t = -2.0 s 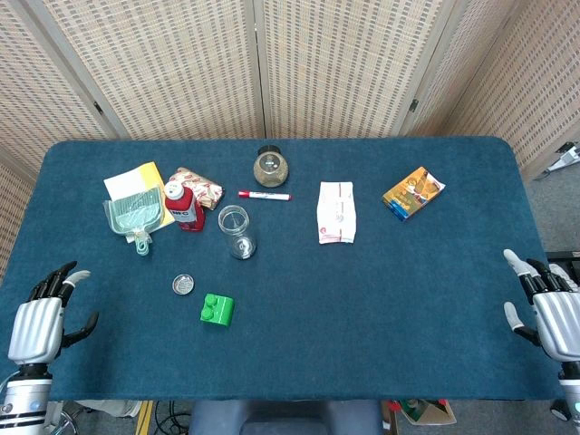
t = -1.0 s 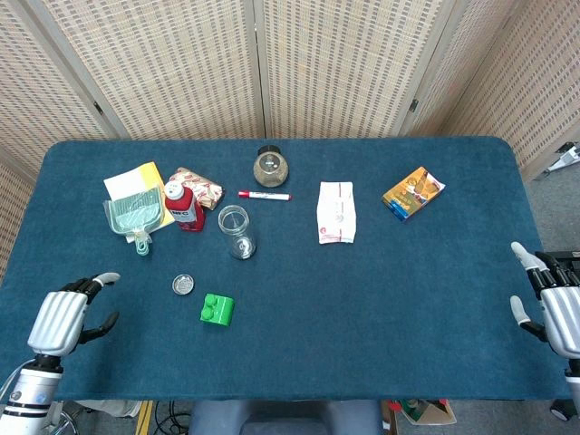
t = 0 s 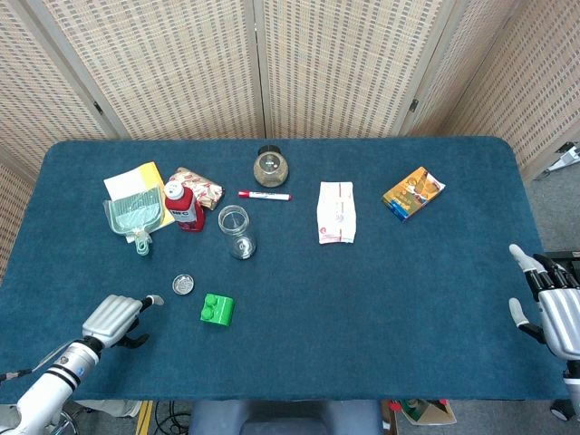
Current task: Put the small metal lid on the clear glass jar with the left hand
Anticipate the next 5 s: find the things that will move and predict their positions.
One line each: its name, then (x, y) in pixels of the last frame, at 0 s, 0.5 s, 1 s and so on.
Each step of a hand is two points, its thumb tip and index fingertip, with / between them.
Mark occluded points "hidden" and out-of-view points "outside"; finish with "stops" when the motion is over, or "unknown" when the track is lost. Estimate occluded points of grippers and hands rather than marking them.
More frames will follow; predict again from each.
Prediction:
green toy block: (217, 310) (220, 310) (233, 313) (248, 319) stops
left hand: (148, 336)/(162, 303) (173, 340)/(189, 307) (201, 350)/(220, 317) (208, 343)/(226, 312) (183, 302)/(189, 280) (175, 293)/(180, 274) (181, 289)/(186, 273) (183, 289)/(187, 275) (183, 289)/(185, 277) stops
right hand: (513, 300)/(512, 247) (515, 301)/(515, 247) (518, 302)/(519, 248) (519, 302)/(520, 248) (518, 302)/(519, 247) (522, 304)/(523, 249) (526, 305)/(527, 251) (530, 307)/(533, 253) stops

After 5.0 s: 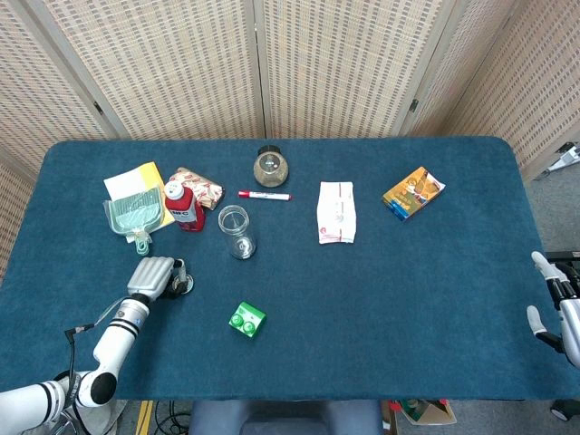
small metal lid: (183, 284) (182, 278) (191, 250) (205, 227) (227, 216) (230, 216) stops
left hand: (183, 287)/(183, 279) (180, 281)/(180, 275) (189, 252)/(190, 247) (204, 227)/(205, 222) (225, 216)/(226, 209) (228, 215)/(229, 209) (228, 218)/(229, 213) (227, 220)/(228, 214) (225, 220)/(227, 213) (224, 221)/(229, 206) (225, 227)/(232, 209)
right hand: (530, 307)/(534, 253) (528, 305)/(532, 251) (514, 306)/(514, 252) (509, 308)/(507, 254) (513, 309)/(513, 255) (519, 310)/(519, 256) stops

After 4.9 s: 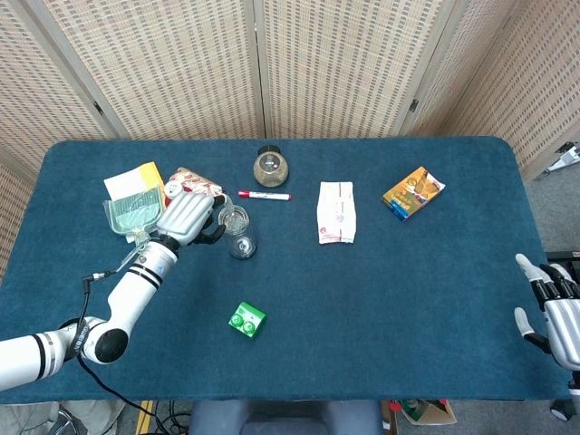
left hand: (224, 227)/(230, 209) (230, 230)/(238, 208) (230, 228)/(239, 211) (229, 227)/(239, 214) (228, 227)/(240, 217) (228, 226)/(238, 217) (223, 224)/(233, 214) (221, 223)/(231, 214) (219, 224)/(227, 213) (203, 225)/(200, 197) (147, 242)/(148, 214)

